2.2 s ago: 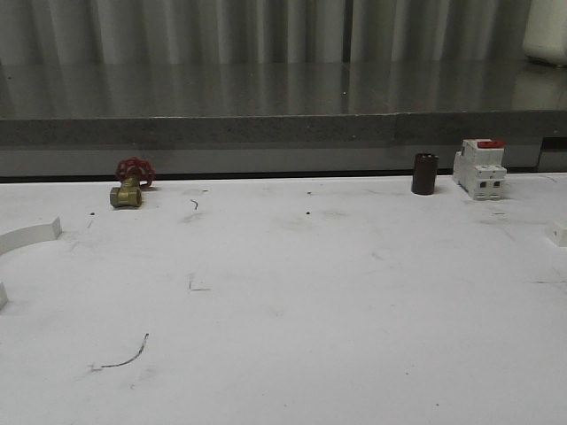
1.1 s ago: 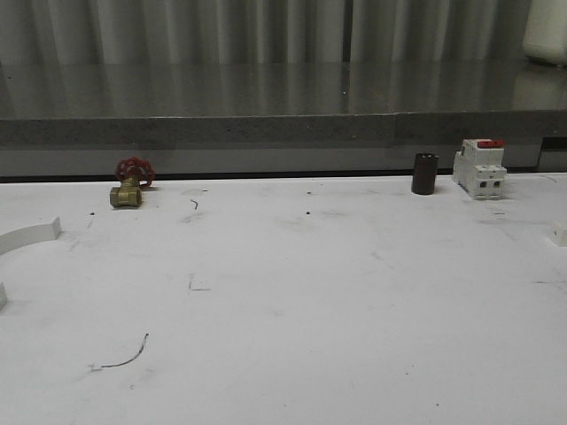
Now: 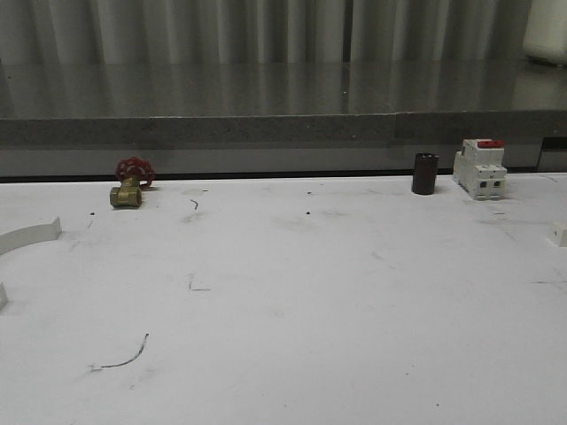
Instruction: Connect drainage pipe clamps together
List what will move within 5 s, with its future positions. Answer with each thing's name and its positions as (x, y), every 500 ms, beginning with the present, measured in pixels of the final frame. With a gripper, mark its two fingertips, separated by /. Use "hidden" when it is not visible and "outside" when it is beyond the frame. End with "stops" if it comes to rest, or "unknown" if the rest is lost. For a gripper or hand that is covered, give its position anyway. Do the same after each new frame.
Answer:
white half-ring pipe clamp: (11, 257) (11, 257) (11, 257) (11, 257) (11, 257) (11, 257) (11, 257) (11, 257) (11, 257) (11, 257) (19, 245)
robot's left gripper: outside outside outside outside outside outside outside outside outside outside/(12, 238) outside/(13, 263)

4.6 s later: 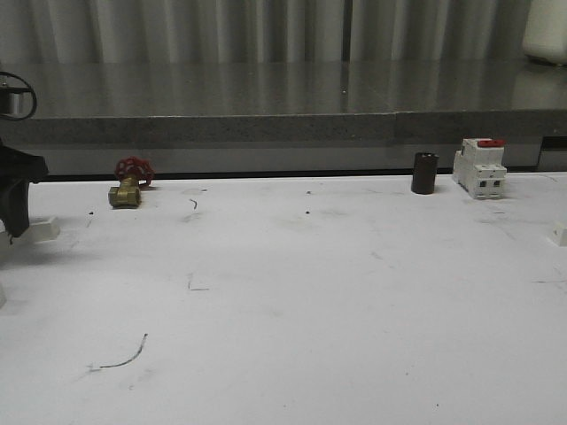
white half-ring pipe clamp: (11, 257) (21, 241) (31, 226) (62, 204) (165, 185) (211, 227) (220, 258) (223, 264) stops
robot's left gripper: outside/(14, 243) outside/(10, 262) outside (57, 201)/(61, 202) (172, 160)/(175, 161) (210, 230)/(214, 231) (215, 255)/(219, 256) (215, 260)/(220, 262) (207, 254)/(228, 261) (182, 110)/(205, 114) outside

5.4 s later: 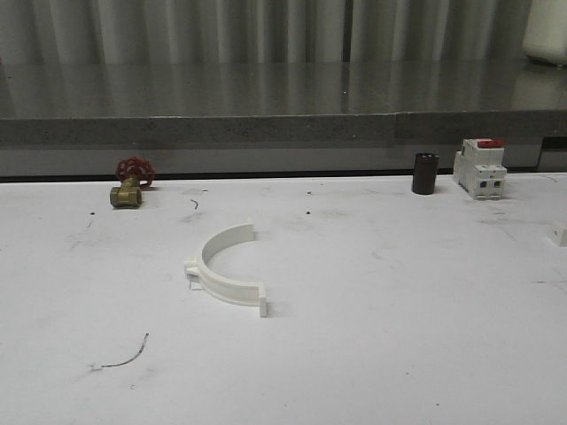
white half-ring pipe clamp: (561, 235) (561, 235) (561, 235) (561, 235) (561, 235) (561, 235) (563, 234) (561, 220) (536, 201) (405, 195) (314, 232)
robot's right gripper: outside outside outside outside outside outside outside outside outside (438, 204)/(463, 203) (331, 233)/(354, 233)

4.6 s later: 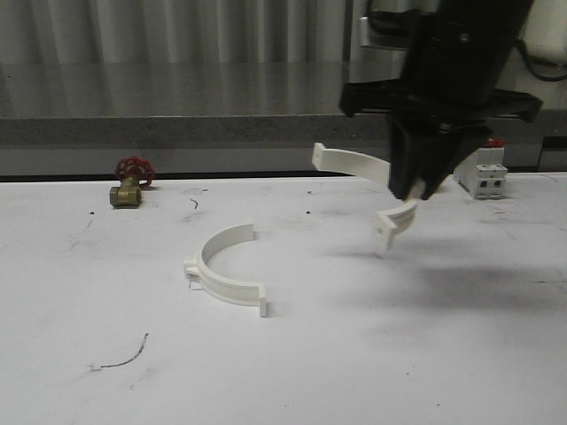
white half-ring pipe clamp: (372, 194) (309, 236) (302, 245) (299, 259) (296, 259) (292, 260) (290, 263) stops
robot's right gripper: (393, 198)/(418, 197) (327, 245)/(350, 245) (321, 244)/(343, 244) (315, 260)/(337, 260) (313, 259)/(335, 261) (307, 261)/(329, 262) (297, 260)/(332, 263) (300, 243)/(338, 245) (348, 78)/(392, 79) outside outside

